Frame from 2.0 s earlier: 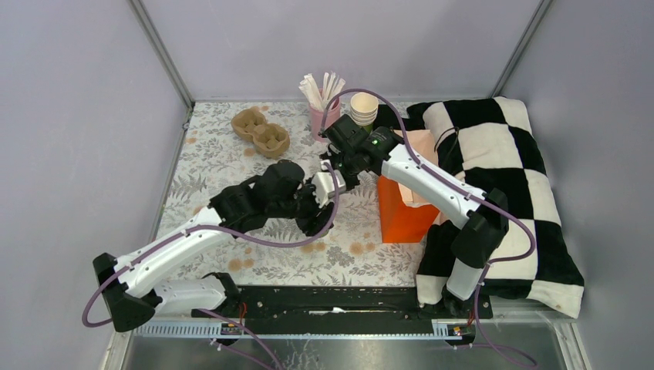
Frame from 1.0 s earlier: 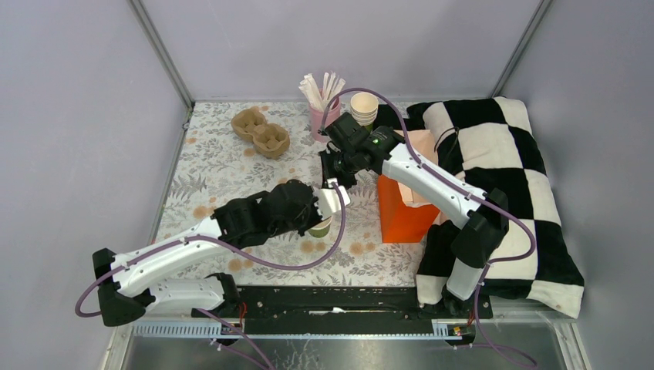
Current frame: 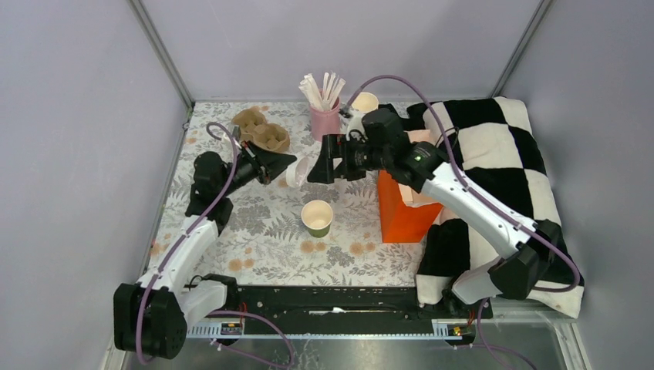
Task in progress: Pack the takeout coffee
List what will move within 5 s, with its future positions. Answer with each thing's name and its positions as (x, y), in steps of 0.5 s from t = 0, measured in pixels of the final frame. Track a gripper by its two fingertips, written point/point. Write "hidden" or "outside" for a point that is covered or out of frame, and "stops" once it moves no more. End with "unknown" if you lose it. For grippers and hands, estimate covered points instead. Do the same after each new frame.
white plastic lid: (297, 173) (297, 171) (297, 171) (298, 172) (303, 181) (311, 200) (319, 218) stops
robot's left gripper: (295, 156)/(295, 156) (293, 153)/(293, 153) (293, 153)/(293, 153) (293, 152)/(293, 152) (295, 157)/(293, 153) (257, 171)/(267, 151) (235, 197)/(255, 178) (235, 196)/(256, 179) stops
robot's right gripper: (309, 178)/(331, 174) (298, 171)/(320, 168) (289, 174)/(311, 169) (289, 172)/(311, 168) (291, 174)/(312, 169) (303, 188)/(326, 181) (309, 224)/(331, 210) (308, 221)/(329, 205) stops

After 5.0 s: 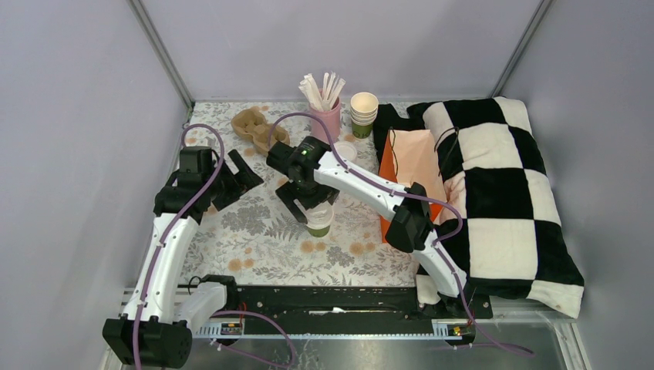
robot's left gripper: (239, 196)/(261, 180) (259, 193)/(278, 179) (294, 215)/(309, 206) (297, 218)/(307, 211) (300, 216)/(307, 211) stops
robot's right gripper: (307, 221)/(330, 203) (323, 214)/(347, 202) (325, 211)/(346, 207) (318, 211)/(335, 209) (318, 213)/(332, 212) (319, 216)/(337, 216) (320, 221)/(336, 220) (324, 221)/(338, 219) (325, 226)/(336, 223) (323, 225)/(335, 221) (334, 232)/(346, 228)

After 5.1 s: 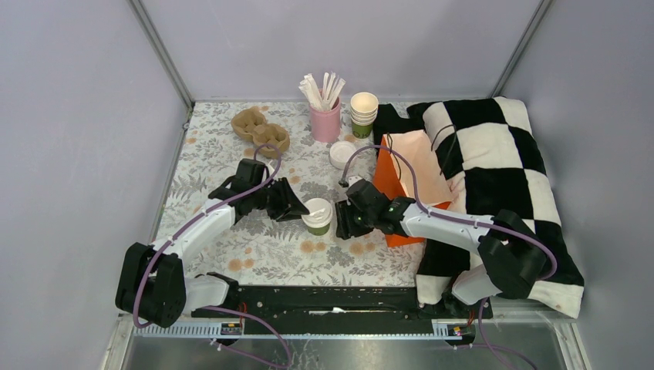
green paper coffee cup: (318, 218) (318, 217) (318, 216) (318, 215) (318, 214) (318, 212) (317, 210) (317, 208) (317, 204) stops
white plastic lid: (317, 212) (317, 212) (317, 211) (317, 210) (317, 208) (317, 207) (316, 205) (316, 203) (316, 199) stops
robot's right gripper: (337, 234)/(349, 230) (322, 230)/(340, 223) (321, 223)/(333, 218) (322, 220)/(334, 216) (323, 218)/(336, 213) (324, 216)/(338, 212) (323, 214)/(335, 211) (333, 226)/(348, 221) (332, 205)/(345, 200) (334, 198)/(346, 195) (329, 201)/(340, 198)

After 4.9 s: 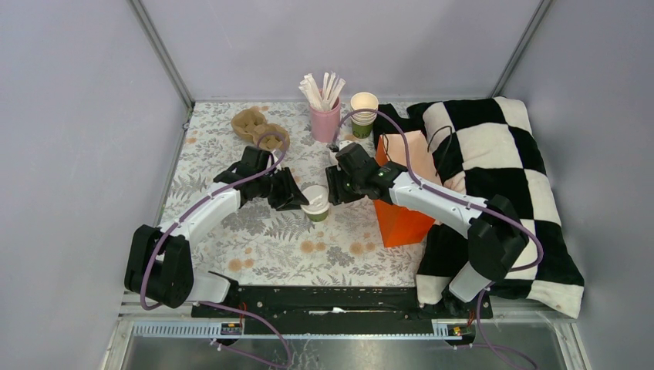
robot's left gripper: (302, 206)/(309, 203) (301, 205)/(307, 201) (299, 204)/(306, 200) (300, 204)/(306, 201) (300, 204)/(306, 200) (300, 204)/(306, 200) (300, 204)/(306, 201) (299, 204)/(306, 201) (286, 204)/(307, 196) (283, 206)/(291, 198) (288, 207)/(296, 200)
robot's right gripper: (330, 200)/(342, 196) (327, 199)/(338, 197) (328, 195)/(343, 191) (327, 190)/(341, 186) (327, 192)/(339, 189) (325, 185)/(339, 181) (324, 184)/(337, 180) (333, 202)/(346, 198) (326, 186)/(340, 181) (324, 188)/(339, 185) (319, 189)/(332, 187)

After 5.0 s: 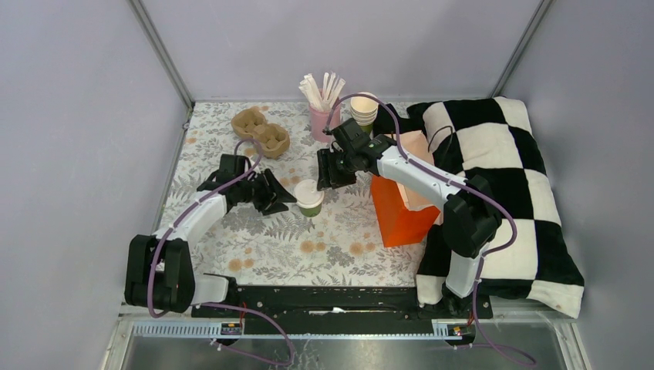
green paper coffee cup: (310, 198) (311, 198) (317, 199) (317, 200) (317, 200) (317, 201) (318, 201) (317, 201) (316, 201) (305, 201) (269, 201)
white plastic lid: (309, 193) (310, 192) (317, 193) (317, 194) (317, 195) (317, 195) (317, 196) (316, 196) (315, 196) (302, 195) (264, 196)
robot's left gripper: (289, 207)/(296, 199) (291, 205)/(297, 199) (295, 201)/(302, 197) (289, 197)/(300, 191) (298, 187)/(324, 181) (303, 186)/(333, 187) (304, 189)/(334, 193) (304, 190)/(333, 194) (304, 191)/(333, 195) (296, 190)/(325, 195) (246, 194)/(276, 194)
robot's right gripper: (319, 189)/(332, 187) (318, 189)/(331, 187) (322, 194)/(334, 194) (320, 185)/(335, 184) (320, 151)/(341, 146) (354, 141)/(381, 132) (357, 149)/(385, 139) (355, 147)/(382, 138) stops

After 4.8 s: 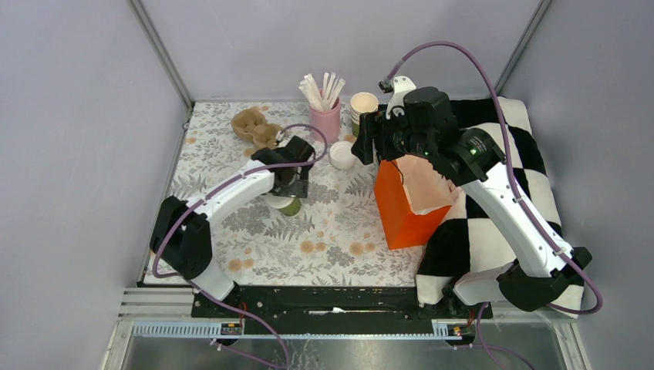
green paper coffee cup: (285, 200) (237, 202) (223, 206) (212, 208) stops
white plastic lid: (280, 195) (232, 197) (219, 201) (209, 204) (208, 204) (207, 203) (207, 203) hidden hidden hidden (207, 203)
brown cardboard cup carrier: (261, 133) (261, 133) (261, 133) (261, 133) (261, 133) (261, 133) (261, 133) (263, 132) (265, 131) (263, 127) (260, 119)
robot's left gripper: (267, 193)/(295, 195) (218, 197)/(247, 195) (191, 206)/(221, 202) (192, 203)/(223, 197) (208, 149)/(236, 136) (247, 147)/(262, 138) (250, 143)/(262, 136) (255, 139)/(260, 136) (257, 138)/(259, 138) (257, 136)/(257, 136) (251, 123)/(251, 123)
robot's right gripper: (353, 149)/(379, 140) (352, 150)/(378, 142) (351, 151)/(377, 142) (350, 151)/(376, 142) (350, 146)/(376, 137) (362, 136)/(391, 128) (382, 135)/(415, 127) stops

